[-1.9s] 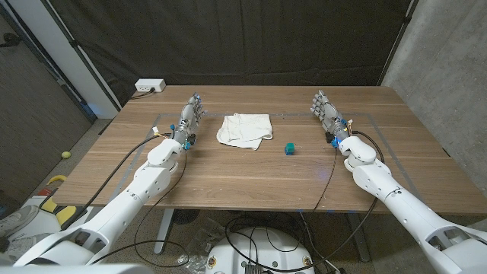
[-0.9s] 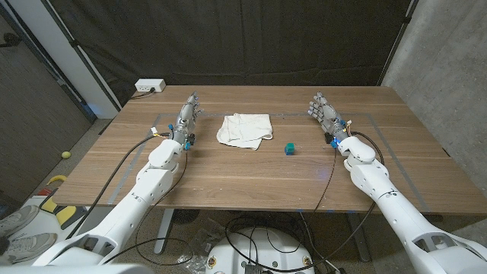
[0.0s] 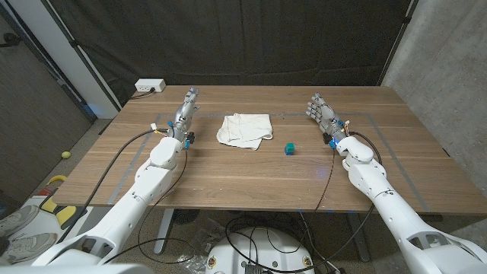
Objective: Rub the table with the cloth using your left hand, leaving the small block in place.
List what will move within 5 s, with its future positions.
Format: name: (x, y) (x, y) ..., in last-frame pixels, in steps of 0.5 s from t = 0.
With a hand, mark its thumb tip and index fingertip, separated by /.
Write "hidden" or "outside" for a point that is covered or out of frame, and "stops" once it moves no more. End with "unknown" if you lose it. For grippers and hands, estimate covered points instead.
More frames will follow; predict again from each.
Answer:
left robot hand: (197, 90)/(193, 88) (207, 90)/(199, 85) (221, 91)/(212, 82) (235, 95)/(227, 81) (247, 105)/(241, 86) (243, 117)/(247, 95) (242, 129)/(251, 104) (241, 133)/(249, 112) (240, 134)/(248, 118) (239, 133)/(247, 121) (237, 132)/(244, 123)

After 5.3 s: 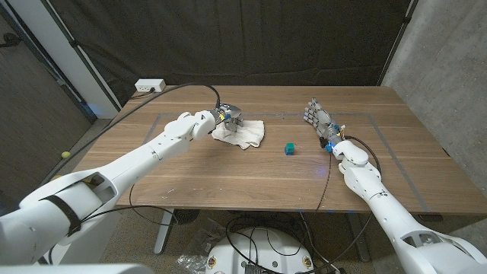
white cloth: (240, 132) (240, 133) (243, 137) (246, 142) (251, 148) (255, 157) (257, 167) (256, 170) (251, 171) (234, 169) (222, 169)
left robot hand: (235, 131)/(242, 125) (235, 132)/(243, 126) (238, 134)/(245, 127) (241, 138)/(249, 130) (246, 142)/(253, 135) (250, 149)/(257, 142) (252, 158)/(260, 151) (250, 163)/(259, 157) (245, 166)/(255, 162) (229, 165)/(238, 160) (217, 165)/(225, 160)

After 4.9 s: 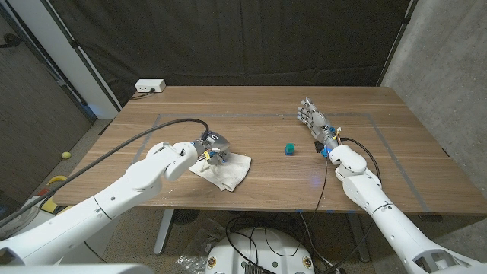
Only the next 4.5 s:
white cloth: (222, 169) (223, 169) (250, 166) (259, 167) (241, 169) (225, 169) (222, 165) (219, 161) stops
left robot hand: (216, 165)/(224, 161) (220, 164)/(228, 160) (244, 161)/(253, 157) (252, 161)/(262, 157) (235, 163)/(244, 158) (221, 163)/(230, 157) (221, 160)/(228, 148) (221, 158)/(227, 138) (225, 142)/(227, 117) (224, 121)/(216, 95)

